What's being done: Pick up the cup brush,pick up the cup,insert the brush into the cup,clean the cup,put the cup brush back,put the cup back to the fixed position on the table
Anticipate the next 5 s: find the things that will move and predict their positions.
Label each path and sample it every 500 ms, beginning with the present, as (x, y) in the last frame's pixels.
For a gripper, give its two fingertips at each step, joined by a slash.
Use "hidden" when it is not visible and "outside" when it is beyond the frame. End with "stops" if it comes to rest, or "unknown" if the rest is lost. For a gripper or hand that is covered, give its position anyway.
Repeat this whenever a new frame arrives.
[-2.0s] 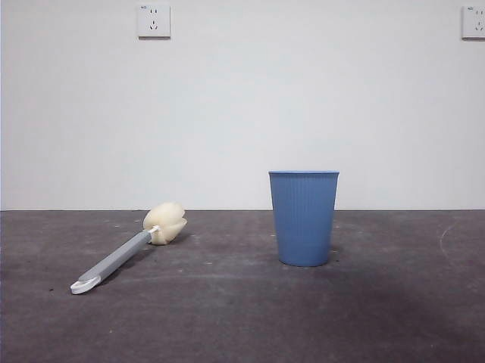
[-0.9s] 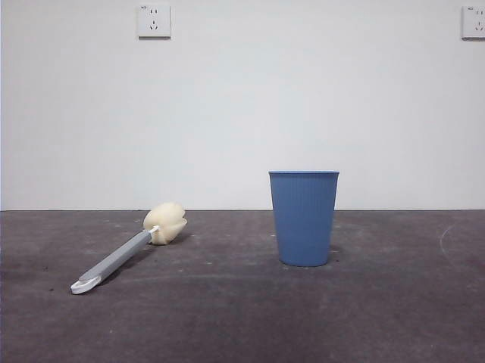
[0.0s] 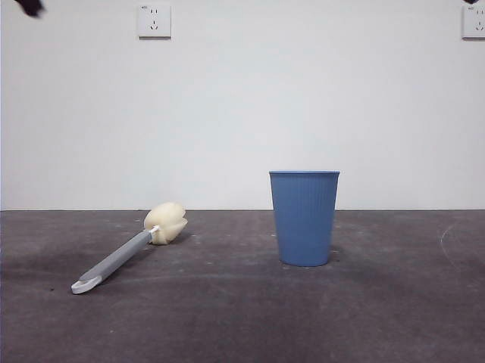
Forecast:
cup brush with grey handle and sponge head: (134, 245) (134, 245) (134, 245) (134, 245) (143, 246) (140, 217) (128, 103) (108, 61) (107, 59) (107, 60) (105, 64)
left gripper: (0, 19)/(38, 16) (74, 197)/(146, 197) (74, 237)/(148, 240) (78, 265)/(148, 270) (100, 270)/(128, 277) (98, 237)/(118, 245) (78, 124)/(99, 128) (52, 87)/(71, 84) (48, 86)/(66, 82) (47, 86)/(65, 82) (40, 90)/(58, 86)
right gripper: (467, 2)/(483, 64) (463, 5)/(483, 68) (463, 5)/(483, 68) (463, 5)/(483, 68) (463, 5)/(483, 68) (459, 11)/(483, 75) (390, 56)/(437, 116) (334, 170)/(388, 201) (297, 215)/(351, 231) (279, 233)/(331, 243) (268, 233)/(316, 242)

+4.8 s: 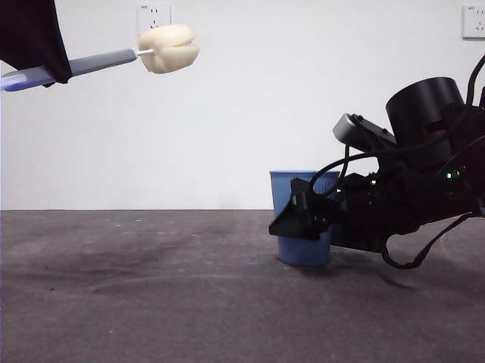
cup brush with grey handle and sponge head: (107, 60) (103, 70) (124, 102) (146, 135) (179, 167) (181, 167) (145, 148) (156, 158) (178, 176) (98, 139) (126, 91)
blue ribbed plastic cup: (304, 217) (302, 210) (327, 183) (349, 156) (325, 153) (298, 160) (301, 160) (302, 161) (300, 161) (309, 149) (303, 66)
left gripper: (47, 86)/(65, 82) (32, 94)/(48, 91) (24, 123)/(37, 123) (20, 151)/(30, 156) (73, 185)/(80, 191) (85, 175)/(87, 181) (22, 144)/(22, 149) (43, 158)/(43, 164) (89, 189)/(90, 196) (7, 146)/(9, 152) (71, 114)/(88, 119)
right gripper: (270, 231)/(319, 240) (268, 236)/(313, 244) (324, 221)/(349, 214) (376, 206)/(382, 186) (357, 201)/(367, 183) (337, 209)/(347, 190) (339, 208)/(349, 189) (338, 209)/(349, 190) (335, 211)/(347, 192) (333, 198)/(350, 179) (282, 109)/(345, 94)

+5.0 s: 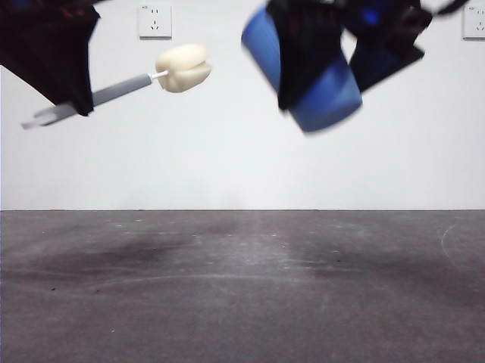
cup brush with grey handle and sponge head: (126, 87) (138, 171) (148, 228) (150, 238) (152, 244) stops
blue ribbed plastic cup: (302, 68) (335, 26) (356, 0) (357, 0) (358, 0) (326, 15) (310, 99) (318, 180) (324, 209) (324, 214) (324, 215)
left gripper: (70, 110)/(87, 115) (92, 194)/(111, 200) (108, 250)/(128, 258) (113, 261)/(133, 268) (113, 268)/(156, 269) (103, 182)/(168, 170) outside outside outside outside outside
right gripper: (282, 109)/(345, 94) outside outside outside outside (272, 53)/(333, 54) (280, 130)/(333, 129) (290, 210)/(336, 208) (295, 235)/(341, 234) (296, 240)/(342, 238) (304, 259)/(358, 258)

